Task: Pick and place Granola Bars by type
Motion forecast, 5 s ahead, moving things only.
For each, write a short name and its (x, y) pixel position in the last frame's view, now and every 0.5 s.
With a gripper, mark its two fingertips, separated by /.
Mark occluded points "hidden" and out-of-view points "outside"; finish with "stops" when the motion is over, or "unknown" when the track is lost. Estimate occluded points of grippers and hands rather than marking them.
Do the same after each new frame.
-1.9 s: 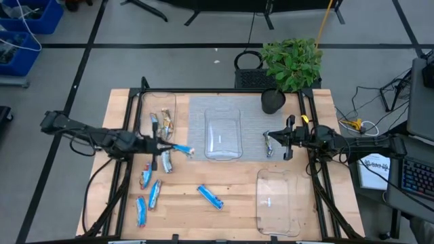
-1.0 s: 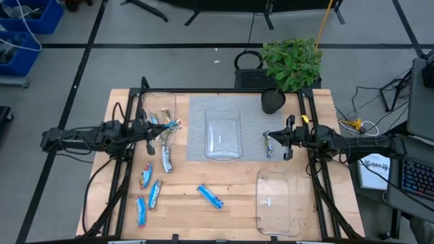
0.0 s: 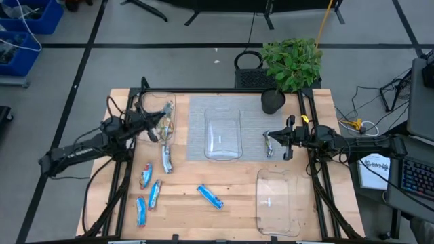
blue granola bar: (167, 110) (158, 94) (162, 104) (162, 109) (161, 113) stops
robot's left gripper: (165, 111)/(165, 111) (155, 103)/(155, 103) (154, 110)/(154, 110) (153, 120)/(153, 120) (155, 122)/(156, 122) (154, 117)/(158, 118) (149, 101)/(154, 103) (167, 102)/(170, 105) (178, 124)/(178, 129) (179, 145)/(178, 150) (177, 147)/(177, 152)

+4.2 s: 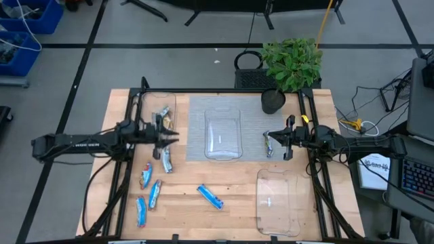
robot's left gripper: (179, 135)/(179, 140) (179, 148)/(178, 153) (174, 143)/(174, 148) (170, 138)/(170, 144) stops
robot's right gripper: (269, 133)/(269, 133) (269, 133)/(269, 133) (269, 133)/(269, 133) (269, 133)/(269, 133) (269, 133)/(269, 133) (271, 131)/(271, 131) (272, 124)/(272, 124) (268, 119)/(268, 119) (277, 136)/(277, 136) (269, 143)/(272, 141) (265, 145)/(268, 142)

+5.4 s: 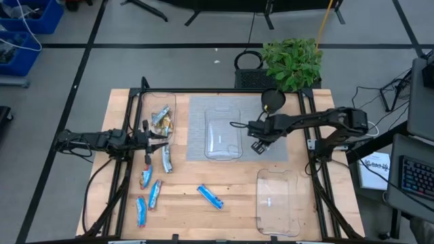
dark silver granola bar: hidden hidden (263, 175) (267, 181) (275, 189) (279, 195) (279, 199) stops
robot's right gripper: (265, 138)/(265, 138) (254, 150)/(254, 150) (265, 180)/(265, 180) (265, 180)/(265, 180) (278, 189)/(278, 189) (280, 199)/(280, 199) (281, 198)/(282, 197) (271, 196)/(272, 195) (273, 163)/(273, 161) (286, 126)/(286, 125) (281, 126)/(281, 125)

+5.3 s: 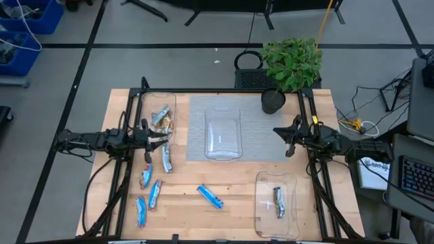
silver and blue granola bar: (166, 159) (166, 159) (166, 159) hidden hidden hidden hidden (195, 147) (206, 138) (224, 127) (239, 128)
robot's left gripper: (167, 135)/(168, 141) (174, 143)/(174, 149) (170, 159)/(171, 163) (161, 167)/(166, 168) (161, 162)/(166, 163) (164, 163)/(169, 164) (171, 168)/(173, 169) (185, 158)/(186, 158) (211, 141)/(211, 142) (226, 126)/(227, 127) (243, 130)/(243, 131)
robot's right gripper: (275, 128)/(275, 128) (274, 130)/(274, 130) (274, 131)/(274, 131) (273, 132)/(273, 132) (273, 132)/(273, 132) (273, 132)/(273, 132) (273, 132)/(273, 132) (273, 132)/(273, 132) (273, 132)/(273, 132) (273, 130)/(273, 130) (256, 125)/(256, 125)

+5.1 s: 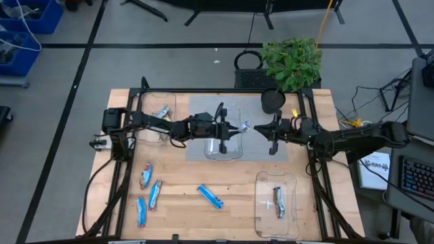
silver and blue granola bar: (242, 129) (241, 128) (241, 128) (241, 128) (241, 127) (242, 127) (243, 126) (243, 123) (252, 133) (258, 138) (263, 142)
robot's left gripper: (243, 129)/(243, 130) (241, 129)/(241, 130) (241, 129)/(241, 129) (241, 128)/(241, 129) (241, 128)/(241, 129) (241, 128)/(241, 129) (242, 131)/(242, 131) (236, 119)/(237, 124) (200, 118)/(201, 124) (175, 119)/(176, 124) (170, 121)/(171, 126)
robot's right gripper: (254, 125)/(254, 125) (253, 126)/(254, 124) (253, 126)/(253, 124) (251, 129)/(252, 120) (244, 128)/(246, 119) (244, 126)/(245, 119) (244, 122)/(245, 120) (246, 120)/(246, 120) (255, 128)/(255, 128) (262, 132)/(262, 131) (268, 136)/(268, 136)

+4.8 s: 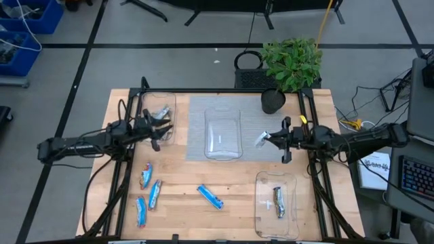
silver and blue granola bar: (262, 140) (264, 146) (267, 157) (269, 167) (273, 175) (273, 176) (273, 185) (271, 186) (271, 185) (271, 186) (275, 192)
robot's right gripper: (266, 134)/(266, 134) (268, 141)/(268, 140) (270, 153)/(270, 153) (273, 166)/(273, 166) (279, 173)/(279, 173) (278, 173)/(278, 172) (274, 182)/(273, 182) (273, 185)/(273, 185) (270, 180)/(270, 180) (269, 183)/(269, 183) (270, 191)/(270, 191)

